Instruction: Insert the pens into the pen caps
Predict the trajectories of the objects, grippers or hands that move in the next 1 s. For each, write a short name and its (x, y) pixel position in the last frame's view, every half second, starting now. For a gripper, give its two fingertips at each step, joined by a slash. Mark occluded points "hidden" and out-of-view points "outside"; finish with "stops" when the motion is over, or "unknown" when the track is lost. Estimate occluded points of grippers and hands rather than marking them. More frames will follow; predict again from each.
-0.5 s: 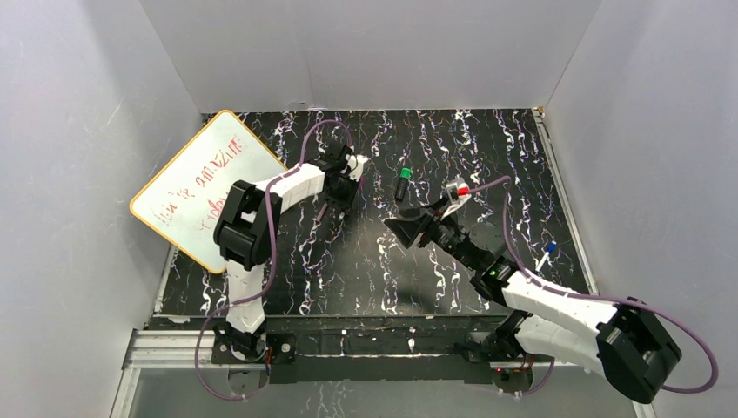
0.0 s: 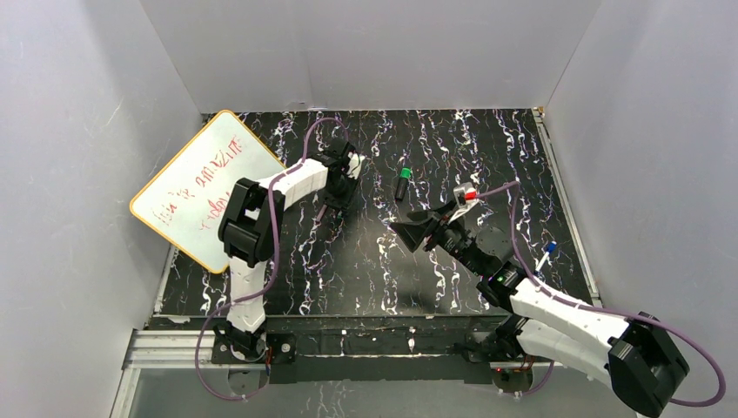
robot's left gripper: (342, 212)/(348, 213) (335, 194)/(362, 203) (299, 157)/(330, 164)
robot's right gripper: (392, 222)/(408, 212) (386, 193)/(411, 190) (415, 159)/(444, 162)

